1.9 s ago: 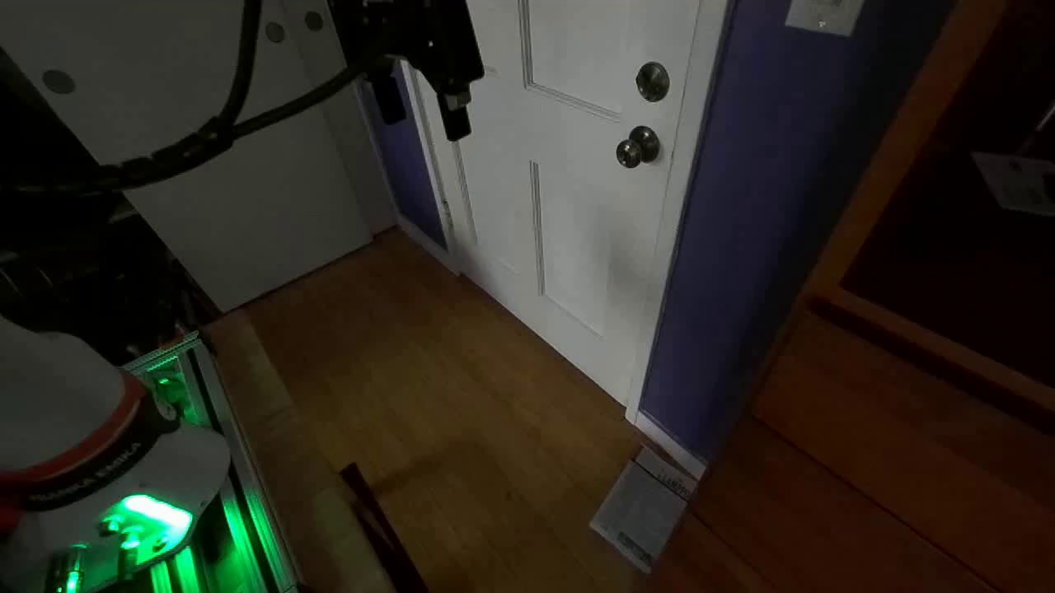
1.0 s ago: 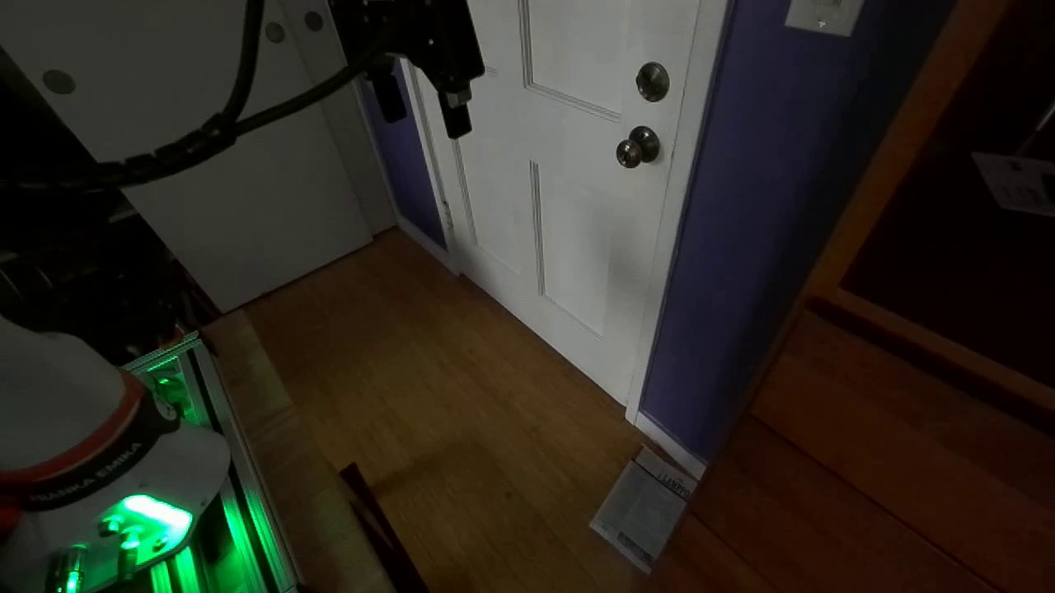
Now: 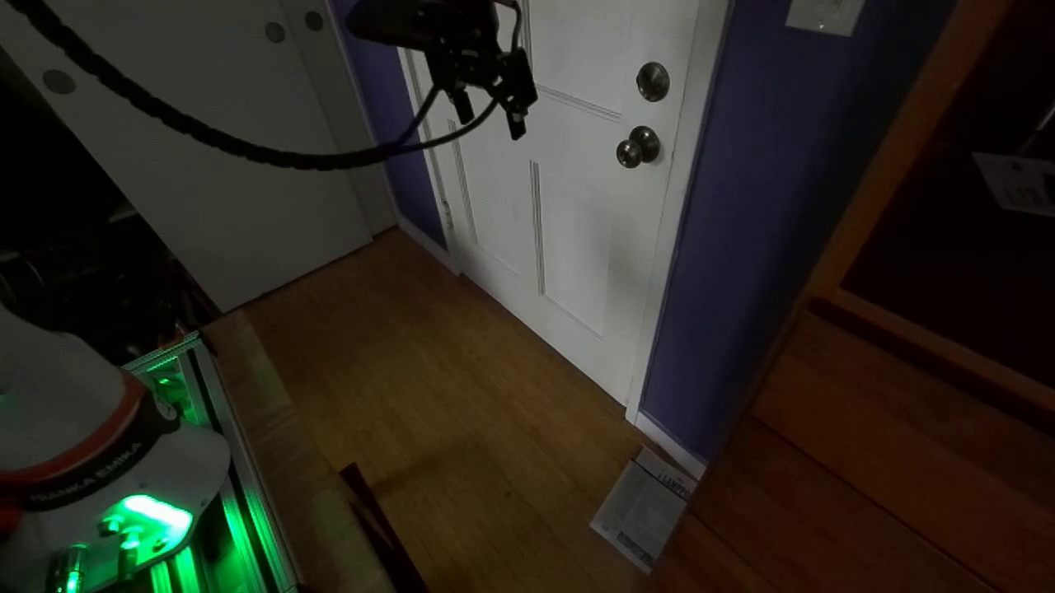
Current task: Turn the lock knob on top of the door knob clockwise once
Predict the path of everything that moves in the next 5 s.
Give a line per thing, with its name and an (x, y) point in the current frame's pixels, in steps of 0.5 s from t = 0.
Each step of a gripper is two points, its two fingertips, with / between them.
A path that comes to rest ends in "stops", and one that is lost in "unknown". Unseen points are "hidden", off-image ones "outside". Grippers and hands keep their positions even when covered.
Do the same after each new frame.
gripper: (518, 137)/(470, 124) (557, 154)/(512, 138) (584, 161)/(541, 145) (584, 157)/(542, 142) (595, 156)/(554, 142) (608, 166)/(580, 156) (616, 168)/(599, 162) (623, 164)/(612, 161) (624, 164)/(612, 160) (623, 164)/(621, 164) (623, 164)/(621, 164)

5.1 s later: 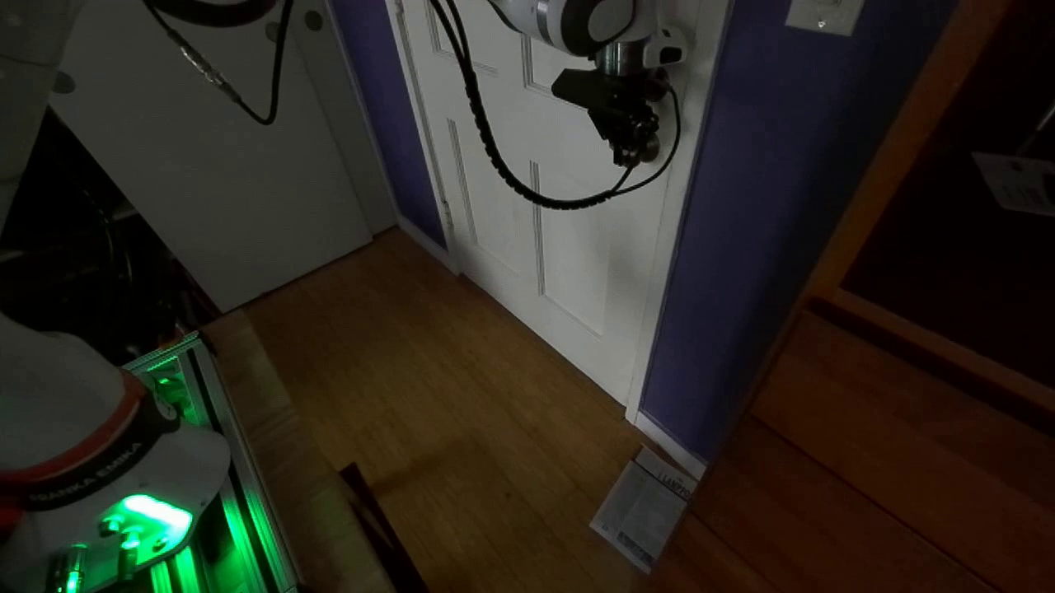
gripper: (623, 165)/(621, 164) (621, 167)/(619, 166) (618, 167)/(616, 165) (616, 167)/(615, 165) (614, 167)/(613, 164) (579, 175)/(577, 168) (578, 199)/(574, 164) (615, 187)/(600, 139) (632, 162)/(602, 124) (624, 152)/(586, 131) (629, 147)/(591, 127)

